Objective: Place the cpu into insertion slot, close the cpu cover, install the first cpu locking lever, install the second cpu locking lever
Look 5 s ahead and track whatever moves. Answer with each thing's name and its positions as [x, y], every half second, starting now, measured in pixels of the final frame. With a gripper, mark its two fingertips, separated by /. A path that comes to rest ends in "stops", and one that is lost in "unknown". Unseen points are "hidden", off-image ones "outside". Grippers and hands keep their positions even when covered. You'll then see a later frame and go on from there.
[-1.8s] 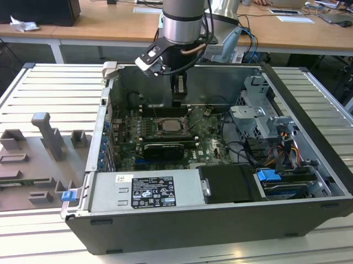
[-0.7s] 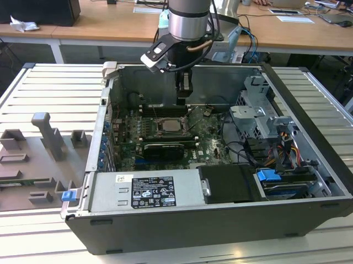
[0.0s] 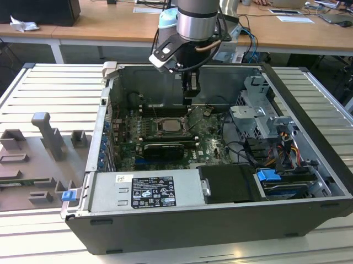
gripper: [188, 113]/[188, 112] [191, 112]/[191, 112] [194, 112]/[194, 112] [199, 112]/[199, 112] [203, 112]/[203, 112] [206, 115]/[206, 115] [208, 115]/[208, 115] [209, 116]/[209, 115] stops

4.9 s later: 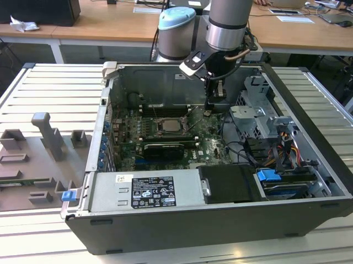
metal CPU socket cover: [193, 119] [193, 119] [193, 119] [192, 118] [190, 118] [189, 117] [187, 117] [181, 117] [177, 120] [172, 125] [172, 125]
gripper: [212, 116]/[212, 116] [212, 119]/[212, 119] [212, 121]/[212, 120] [212, 121]/[212, 121] [210, 121]/[210, 121] [208, 121]/[208, 121] [203, 121]/[203, 121] [196, 122]/[196, 122] [189, 122]/[189, 122] [186, 123]/[186, 123] [179, 126]/[179, 126]

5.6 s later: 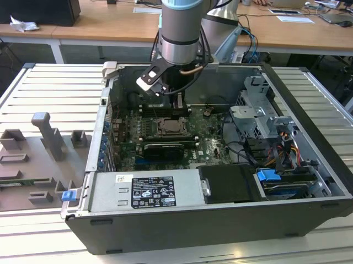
gripper: [177, 127]/[177, 127] [175, 128]/[174, 128] [174, 129]/[174, 129] [174, 129]/[174, 129] [173, 129]/[173, 129] [174, 127]/[174, 127] [174, 126]/[174, 126] [174, 125]/[174, 125] [174, 123]/[174, 123] [174, 119]/[174, 119] [174, 119]/[174, 119]

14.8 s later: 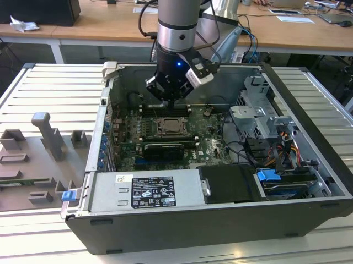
gripper: [171, 119]/[171, 119] [171, 120]/[171, 120] [171, 120]/[171, 120] [169, 120]/[169, 120] [164, 120]/[164, 120] [164, 120]/[164, 120] [164, 120]/[164, 121] [164, 121]/[164, 121] [162, 121]/[162, 121] [160, 121]/[160, 121] [157, 121]/[156, 121]

